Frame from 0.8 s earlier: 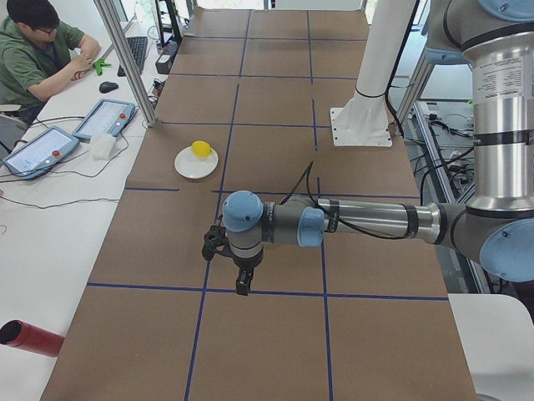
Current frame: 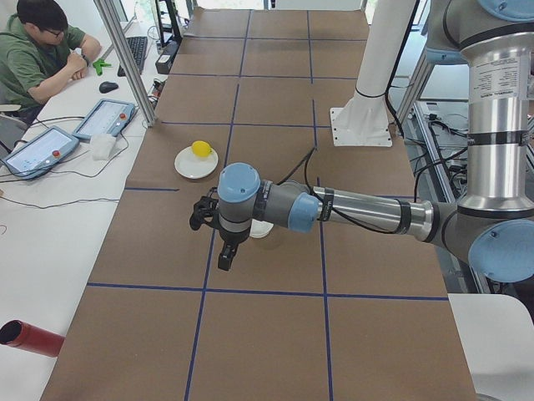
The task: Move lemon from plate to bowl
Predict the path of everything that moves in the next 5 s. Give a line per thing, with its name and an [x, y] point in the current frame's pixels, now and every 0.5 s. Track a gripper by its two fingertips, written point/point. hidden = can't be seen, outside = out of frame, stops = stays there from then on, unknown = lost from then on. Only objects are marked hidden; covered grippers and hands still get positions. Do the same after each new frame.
yellow lemon: [201, 149] hidden hidden hidden [201, 149] [201, 149] [201, 149] [199, 149] [194, 149] [198, 155] [219, 174]
robot gripper: [224, 269]/[229, 255] [187, 196]/[192, 185] [186, 177]/[191, 167] [188, 163]/[192, 154] [190, 153]/[194, 144] [194, 155]/[197, 146] [198, 157]/[201, 148] [198, 157]/[201, 148] [194, 156]/[196, 147] [199, 163]/[201, 154] [221, 183]/[223, 173]

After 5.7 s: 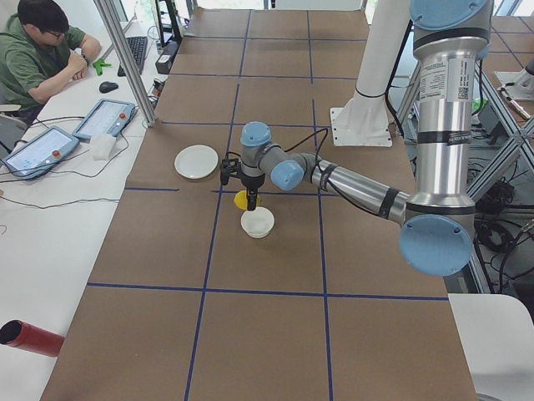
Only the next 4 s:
yellow lemon: [247, 200] [252, 208] [256, 216] [259, 221] stops
robot gripper: [251, 210]/[253, 198] [255, 216]/[256, 204] [258, 222]/[259, 211] [255, 228]/[256, 217] [240, 240]/[243, 227] [243, 270]/[246, 255] [246, 299]/[249, 284] [247, 313]/[250, 297] [245, 312]/[249, 296]

